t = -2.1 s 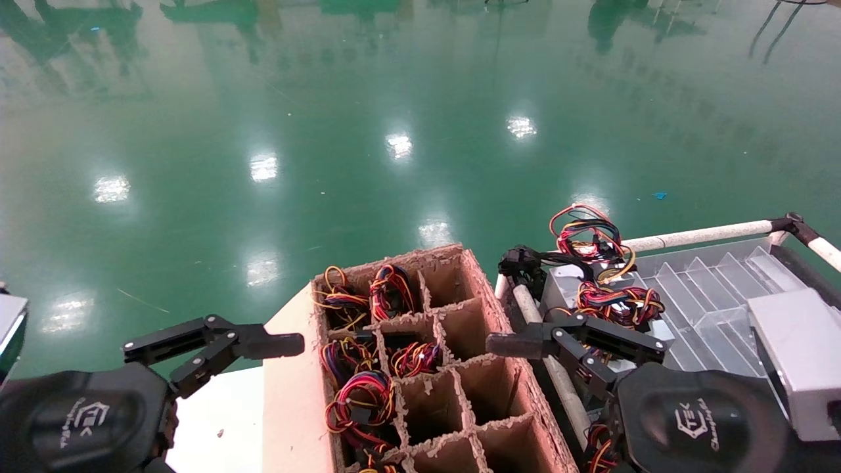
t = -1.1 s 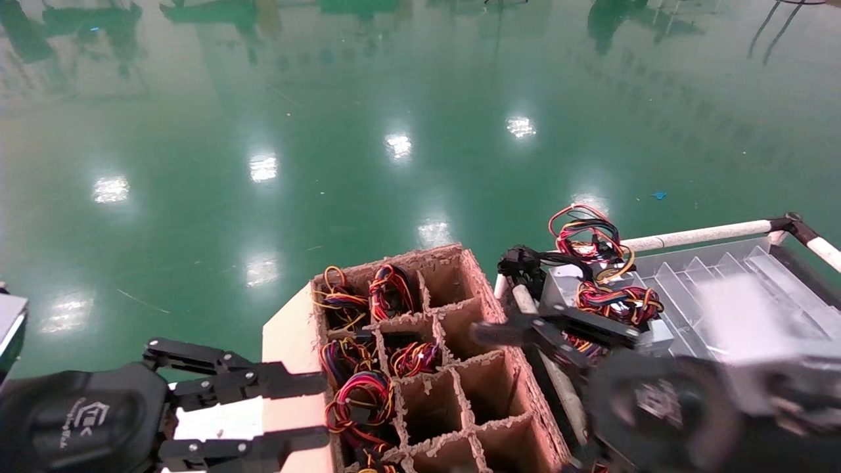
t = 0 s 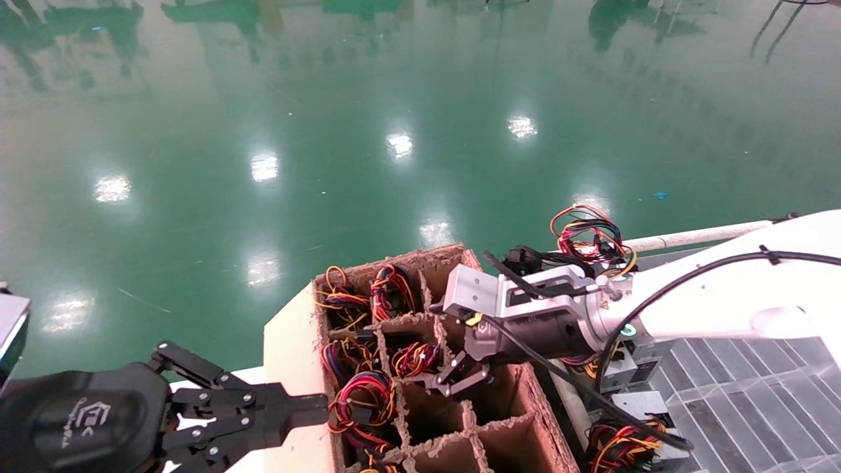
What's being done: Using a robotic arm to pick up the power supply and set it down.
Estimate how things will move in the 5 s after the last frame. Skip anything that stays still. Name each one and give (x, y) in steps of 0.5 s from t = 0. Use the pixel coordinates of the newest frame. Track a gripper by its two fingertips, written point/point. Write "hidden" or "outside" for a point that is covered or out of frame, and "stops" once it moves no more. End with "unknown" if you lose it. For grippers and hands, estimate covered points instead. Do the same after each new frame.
grey power supply with coloured cables: (415, 364) (415, 364) (415, 364) (425, 330) (437, 287) (448, 244) (594, 183) (738, 250) (809, 336) (783, 379) (730, 381)
robot's left gripper: (326, 409)/(326, 402) (326, 413)/(326, 398) (322, 437)/(322, 377) (310, 472)/(311, 354) outside/(302, 343) stops
robot's right gripper: (418, 378)/(428, 322) (420, 379)/(427, 332) (421, 372)/(425, 345) (424, 363)/(425, 356) (420, 314)/(421, 311) (462, 193)/(463, 190) (627, 89)/(629, 84) (813, 131)/(815, 126) outside outside (793, 324)/(792, 319)

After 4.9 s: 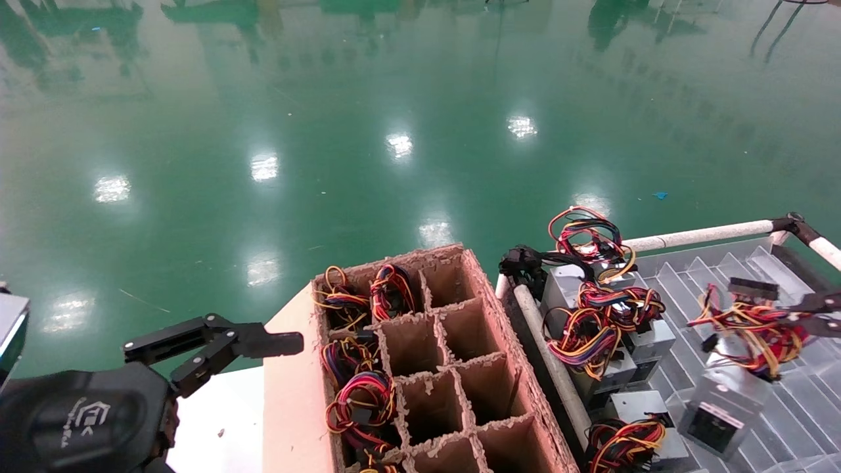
grey power supply with coloured cables: (733, 381) (712, 381) (719, 394) (721, 409) (733, 430) (706, 416) (690, 425) (688, 429) (687, 431) hidden hidden
robot's right gripper: (801, 324)/(801, 319) (769, 335)/(768, 330) (794, 373)/(793, 368) (808, 412)/(807, 407) (812, 419)/(811, 413) (770, 400)/(769, 395) (768, 406)/(765, 389) (734, 407)/(729, 360) (667, 419)/(660, 344) (594, 443)/(587, 354) (537, 470)/(532, 368)

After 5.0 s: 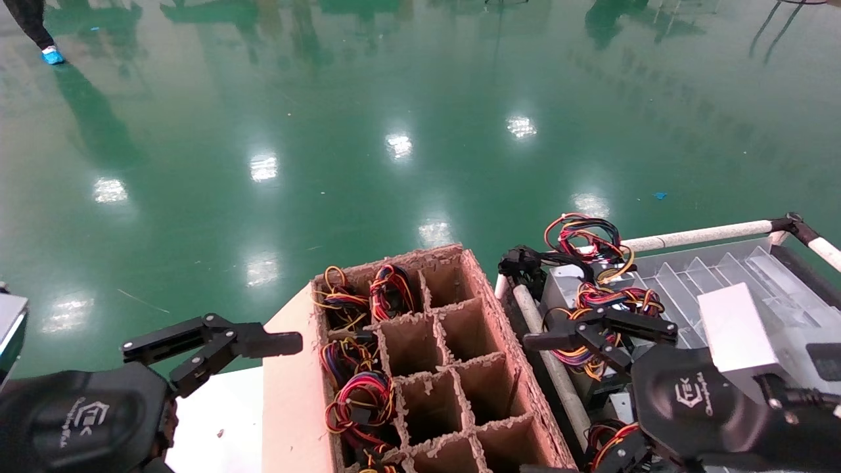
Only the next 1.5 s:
robot's right gripper: (540, 468)/(535, 367) outside/(501, 376) outside/(497, 376) outside/(497, 376)

